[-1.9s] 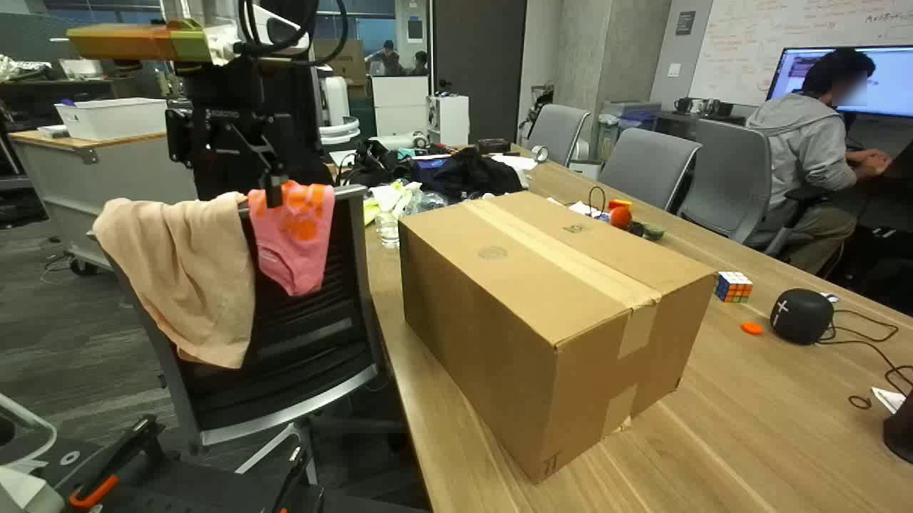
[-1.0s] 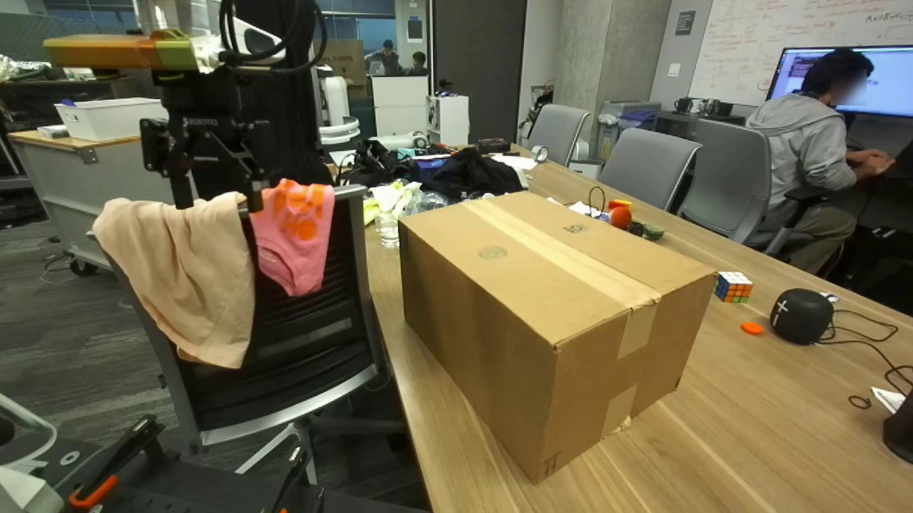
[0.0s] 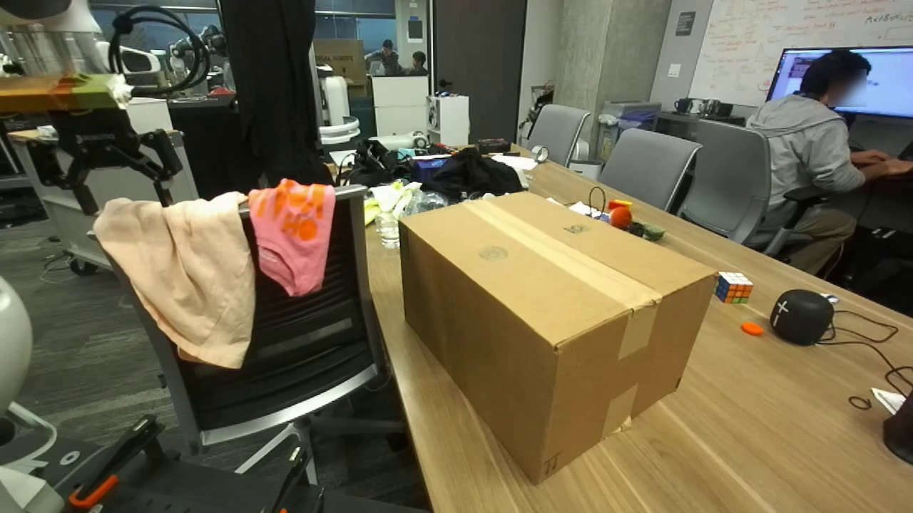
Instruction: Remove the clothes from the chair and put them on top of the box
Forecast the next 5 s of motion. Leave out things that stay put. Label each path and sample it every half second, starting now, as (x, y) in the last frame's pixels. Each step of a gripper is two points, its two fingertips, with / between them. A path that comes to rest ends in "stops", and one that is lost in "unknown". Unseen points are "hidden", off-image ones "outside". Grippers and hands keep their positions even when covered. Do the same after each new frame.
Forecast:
peach cloth garment: (184, 274) (184, 274) (184, 274) (183, 275) (172, 268) (186, 216) (214, 161) (235, 133) (315, 123) (413, 123) (510, 123)
gripper: (167, 204)/(97, 212) (164, 199)/(98, 206) (170, 207)/(106, 215) (166, 213)/(128, 218) (158, 199)/(151, 199) (183, 132)/(176, 132) (215, 71)/(209, 72) (234, 38)/(228, 39) (337, 33)/(332, 34) (466, 14)/(461, 15) (551, 7)/(548, 9)

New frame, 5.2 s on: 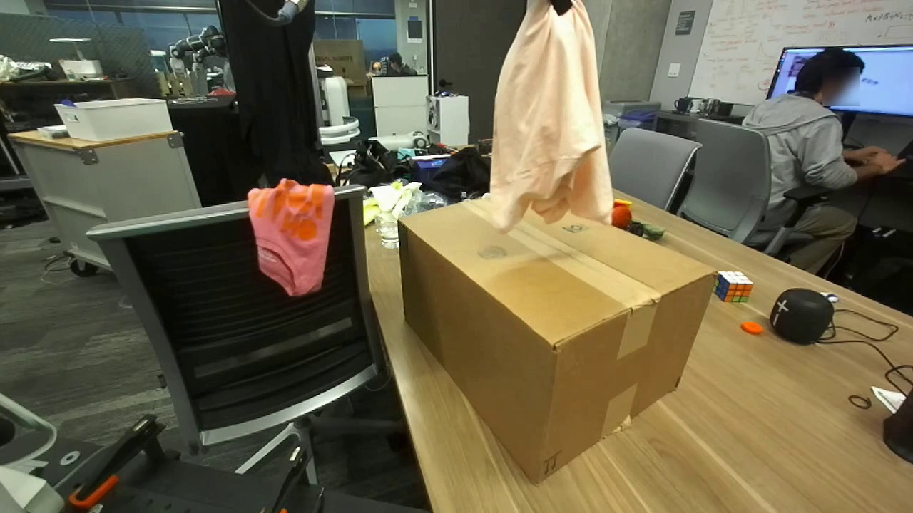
peach cloth garment: (549, 123) (559, 236) (558, 244) stops
gripper: (566, 10)/(563, 12) (582, 25)/(568, 34) (552, 50)/(519, 71) (486, 113)/(445, 133) (388, 179)/(339, 195) (303, 191)/(249, 205) (271, 180)/(219, 192) (260, 186)/(210, 196) (263, 185)/(217, 197) (280, 178)/(238, 193) (296, 183)/(258, 199)

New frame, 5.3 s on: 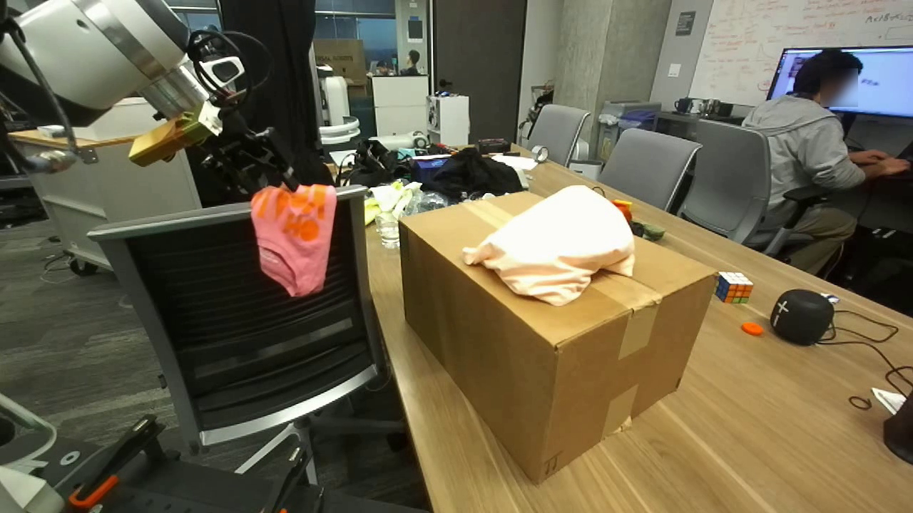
pink garment with orange print: (294, 235) (299, 197) (304, 159) (313, 124) (388, 118) (464, 112) (524, 125) (533, 207) stops
gripper: (294, 187)/(265, 200) (288, 195)/(280, 198) (289, 166)/(284, 168) (318, 68)/(313, 70) (414, 82)/(410, 84) (495, 76)/(491, 78) (532, 51)/(527, 54) (527, 67)/(506, 78) (465, 97)/(429, 111) (427, 89)/(369, 99) (375, 102)/(304, 88)

